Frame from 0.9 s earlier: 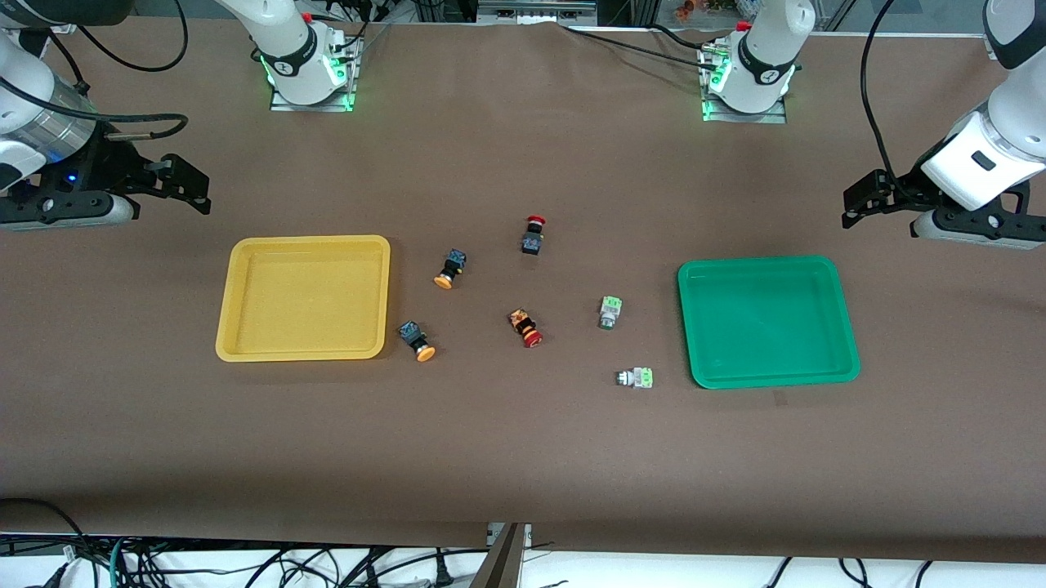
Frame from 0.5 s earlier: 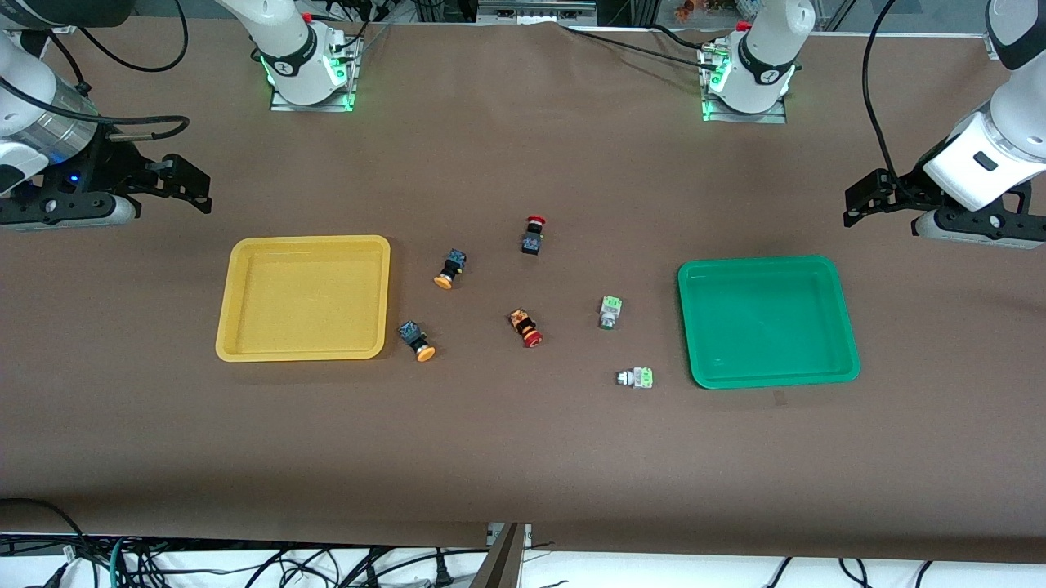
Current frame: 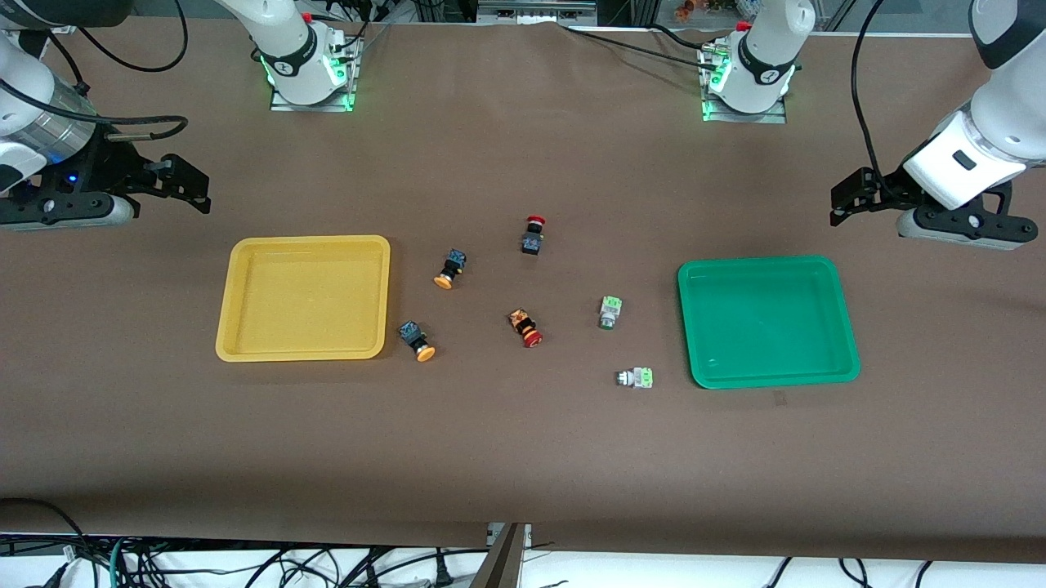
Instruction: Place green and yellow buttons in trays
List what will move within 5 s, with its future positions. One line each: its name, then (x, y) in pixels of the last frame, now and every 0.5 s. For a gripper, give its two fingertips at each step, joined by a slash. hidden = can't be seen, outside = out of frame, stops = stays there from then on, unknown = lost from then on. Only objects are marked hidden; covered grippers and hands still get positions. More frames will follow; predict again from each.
green and white button: (636, 377) (636, 377) (636, 377) (636, 377) (636, 377) (636, 377) hidden hidden hidden (732, 327) (732, 327)
yellow button with black body: (417, 340) (417, 340) (417, 340) (417, 340) (417, 340) (417, 340) (417, 340) hidden hidden (297, 310) (297, 310)
robot's left gripper: (834, 221)/(896, 230) (776, 235)/(833, 248) (710, 306)/(751, 337) (655, 332)/(675, 375) (639, 358)/(651, 399) (637, 371)/(643, 393) (662, 355)/(669, 374) (747, 318)/(757, 336) (731, 314)/(743, 334) (691, 287)/(722, 324) (591, 285)/(626, 314)
robot's right gripper: (141, 213)/(206, 209) (140, 213)/(204, 209) (141, 220)/(204, 218) (254, 266)/(309, 256) (363, 317)/(407, 303) (389, 338)/(428, 325) (398, 337)/(429, 327) (401, 333)/(419, 327) (317, 314)/(337, 306) (285, 309)/(302, 302) (286, 303)/(317, 292)

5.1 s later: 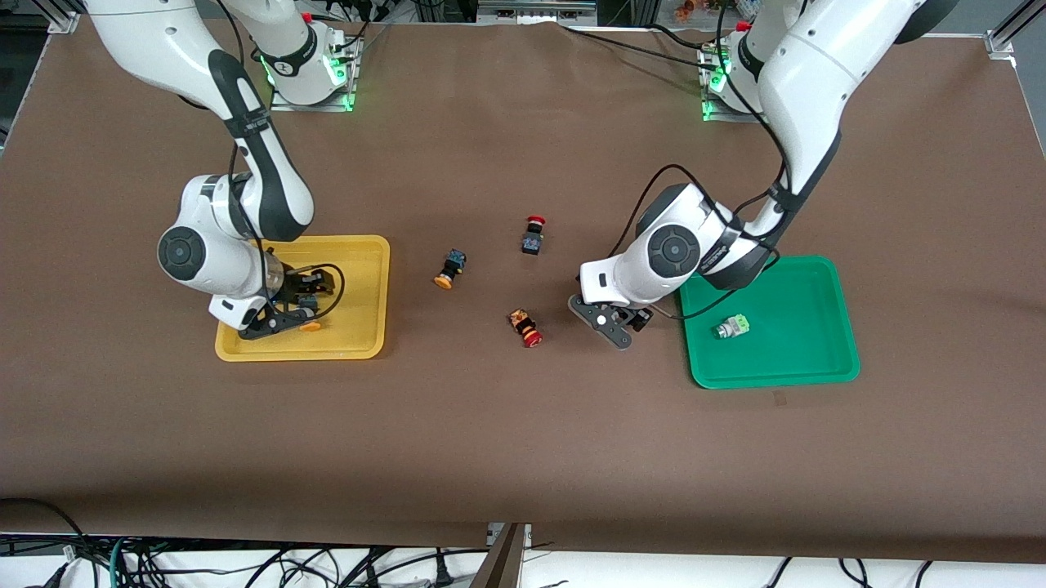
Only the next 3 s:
yellow button with black body: (449, 268) (449, 268) (449, 268) (449, 268) (441, 270) (408, 280) (351, 299)
robot's left gripper: (587, 291)/(621, 320) (598, 295)/(624, 321) (619, 303)/(634, 316) (728, 287)/(746, 300) (770, 308)/(787, 321) (780, 307)/(814, 330) (815, 259)/(872, 280)
robot's right gripper: (299, 300)/(331, 291) (386, 271)/(418, 277) (418, 256)/(449, 265) (435, 262)/(465, 272) (442, 269)/(458, 274) (396, 284)/(414, 286) (325, 308)/(344, 307)

